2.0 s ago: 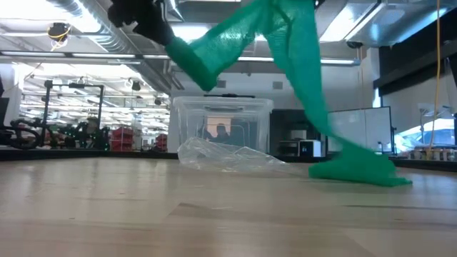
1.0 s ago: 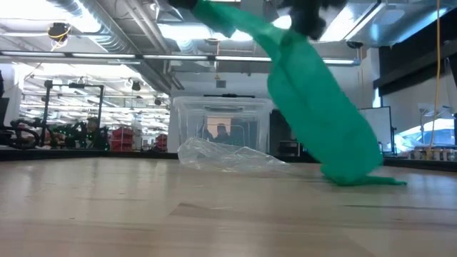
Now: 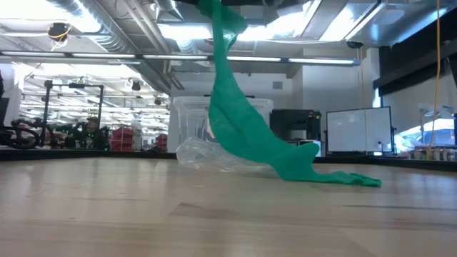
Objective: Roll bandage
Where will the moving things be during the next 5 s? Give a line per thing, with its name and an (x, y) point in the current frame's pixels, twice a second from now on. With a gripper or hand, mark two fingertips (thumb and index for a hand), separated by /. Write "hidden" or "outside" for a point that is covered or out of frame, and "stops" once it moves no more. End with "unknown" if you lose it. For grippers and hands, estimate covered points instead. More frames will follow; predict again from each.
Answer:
green bandage: (256, 121) (255, 121) (253, 120) (251, 116) (251, 116) (247, 114) (247, 113) (247, 113) (246, 112) (244, 112) (243, 111)
robot's left gripper: (205, 2)/(205, 3) (204, 2)/(204, 2) (205, 1)/(205, 1) outside outside outside outside outside stops
robot's right gripper: outside/(222, 3) outside outside outside outside outside outside outside outside (247, 17)/(245, 23) (237, 17)/(237, 21)

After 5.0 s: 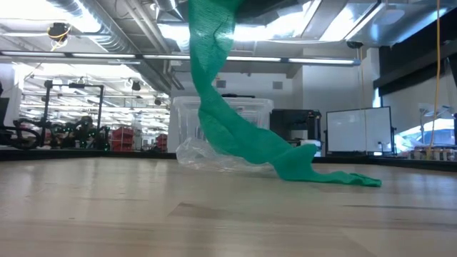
green bandage: (243, 111) (243, 112) (243, 112) (243, 112) (242, 112) (240, 110) (253, 112) (283, 119) (298, 123) (278, 100) (260, 81)
robot's right gripper: (237, 17)/(237, 21) (241, 24)/(241, 25) (241, 23)/(241, 24) (245, 27)/(244, 28) (241, 22)/(241, 23) (240, 20)/(239, 21) (276, 2)/(273, 10) outside outside outside outside

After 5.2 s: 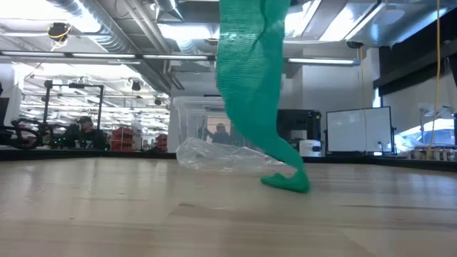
green bandage: (256, 79) (227, 86) (203, 94) (199, 98) (202, 98) (211, 103) (221, 100) (216, 101) (206, 104) (204, 103) (209, 101)
robot's right gripper: outside outside outside outside (212, 2)/(212, 3) (219, 28)/(219, 28) (219, 26)/(222, 28) (257, 12)/(257, 27) outside/(275, 14) (220, 2)/(221, 52) outside/(202, 11)

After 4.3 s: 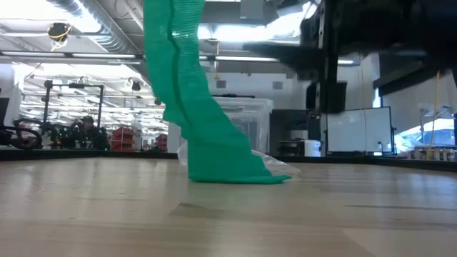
green bandage: (201, 104) (207, 102) (212, 100) (218, 99) (218, 99) (231, 97) (250, 59) (252, 36) (253, 14) (256, 10) (248, 25)
robot's right gripper: outside/(241, 46) outside/(204, 22) outside/(227, 7) outside/(240, 17) (214, 24)/(218, 34) (216, 29)/(217, 30) outside outside outside outside outside

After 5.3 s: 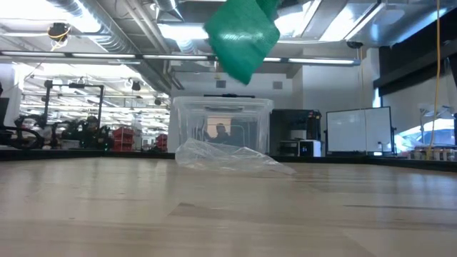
green bandage: (243, 34) (261, 30) (273, 26) (265, 54) (257, 82) (244, 102) (198, 65) (194, 84) (191, 84) (240, 74) (219, 84)
human hand on the left: outside outside outside outside outside outside outside outside outside (396, 121)/(395, 126) (357, 123)/(357, 129)
human hand on the right: outside outside outside outside outside outside outside outside (448, 109)/(446, 115) (391, 114)/(388, 120) (350, 115)/(347, 121)
robot's right gripper: outside outside outside outside outside outside outside/(263, 20) outside outside outside outside

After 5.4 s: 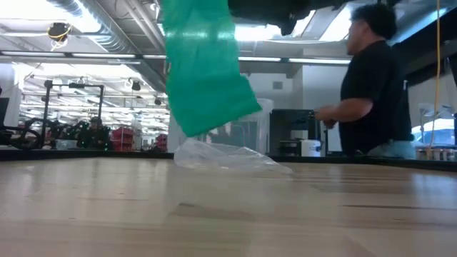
green bandage: (207, 66) (183, 84) (181, 84) (179, 85) (180, 85) (209, 74) (229, 51) (235, 27) (244, 2) hidden hidden
human hand on the left: (325, 120)/(326, 126) (276, 119)/(276, 126) (267, 114)/(266, 121) (244, 88)/(240, 94) (233, 84)/(234, 92) (208, 80)/(211, 91) (199, 78)/(203, 88) (221, 81)/(224, 90) (251, 86)/(253, 94) (253, 84)/(255, 93) (255, 83)/(258, 93)
human hand on the right: (316, 109)/(313, 116) (276, 106)/(273, 112) (268, 106)/(264, 113) (246, 88)/(242, 95) (229, 74)/(227, 81) (201, 66)/(204, 73) (200, 65)/(203, 74) (225, 70)/(227, 80) (253, 78)/(255, 86) (255, 75)/(257, 84) (257, 73)/(258, 83)
robot's right gripper: (228, 3)/(229, 11) outside/(252, 4) (204, 16)/(217, 35) outside/(226, 22) (189, 14)/(196, 26) (225, 32)/(225, 32) outside outside outside outside outside

